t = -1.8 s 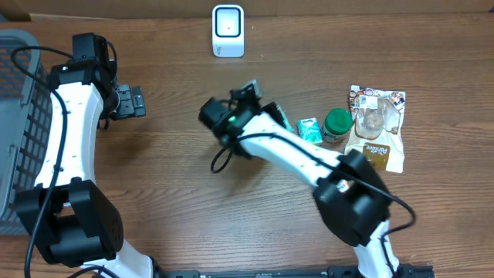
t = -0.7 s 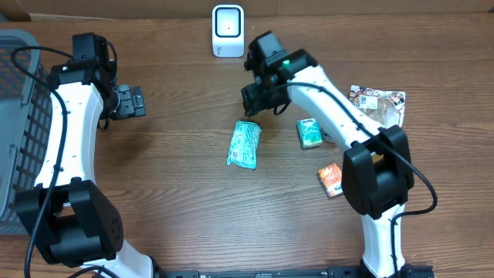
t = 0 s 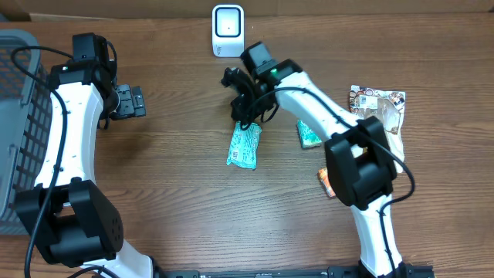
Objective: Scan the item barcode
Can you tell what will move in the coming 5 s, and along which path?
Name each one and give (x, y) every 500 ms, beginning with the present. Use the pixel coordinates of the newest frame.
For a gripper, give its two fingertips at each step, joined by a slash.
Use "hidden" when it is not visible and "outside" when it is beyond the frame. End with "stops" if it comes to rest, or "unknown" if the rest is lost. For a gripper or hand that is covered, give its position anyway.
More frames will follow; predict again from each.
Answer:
teal wipes packet: (245, 144) (247, 145) (250, 145) (246, 148) (242, 152) (241, 153) (242, 154) (242, 146) (248, 122) (256, 110) (263, 79)
robot's right gripper: (233, 118)/(233, 118) (248, 123)/(248, 123) (273, 116)/(286, 115) (263, 138)/(273, 138) (259, 134)/(273, 134) (251, 150)/(264, 148) (254, 150)/(255, 150) (254, 132)/(254, 132) (265, 120)/(265, 120) (276, 108)/(276, 108) (279, 108)/(279, 108)

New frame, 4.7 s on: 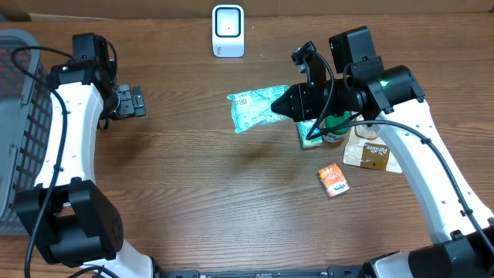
teal wipes packet: (259, 108) (265, 65) (253, 40) (236, 26) (235, 27) (243, 29) (291, 52) (378, 113) (374, 153) (371, 185) (371, 185)
robot's right gripper: (276, 108)/(276, 108) (279, 94)/(279, 94) outside (241, 28)/(241, 28) (241, 22)/(241, 22) (248, 22)/(248, 22) (342, 68)/(342, 68) (391, 121)/(391, 121) (369, 129)/(392, 146) (367, 123)/(399, 134) (366, 159)/(408, 172)

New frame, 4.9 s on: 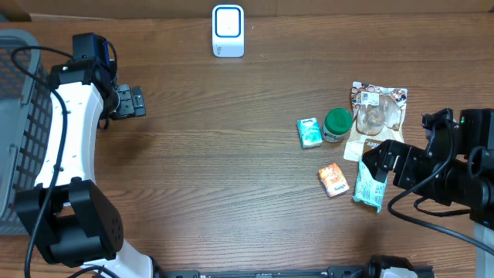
robot's left gripper: (94, 115)/(134, 107) (94, 115)/(134, 107) (94, 115)/(134, 107) (94, 115)/(134, 107) (94, 115)/(134, 107) (94, 115)/(134, 107) (94, 115)/(134, 107) (94, 115)/(134, 107) (94, 115)/(134, 107) (73, 100)/(122, 90) (71, 118)/(122, 106)
robot's right gripper: (366, 159)/(408, 172) (365, 155)/(406, 169) (371, 132)/(418, 132) (362, 143)/(405, 139) (351, 154)/(390, 152) stops

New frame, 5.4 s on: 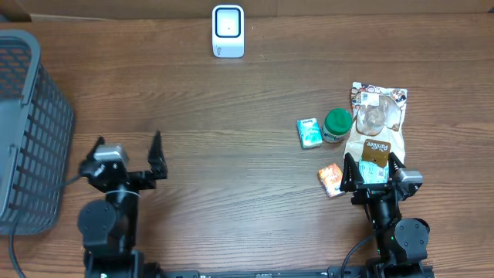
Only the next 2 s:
robot's left gripper: (105, 139)/(153, 136) (122, 156)/(167, 157) (127, 164)/(169, 163) stops

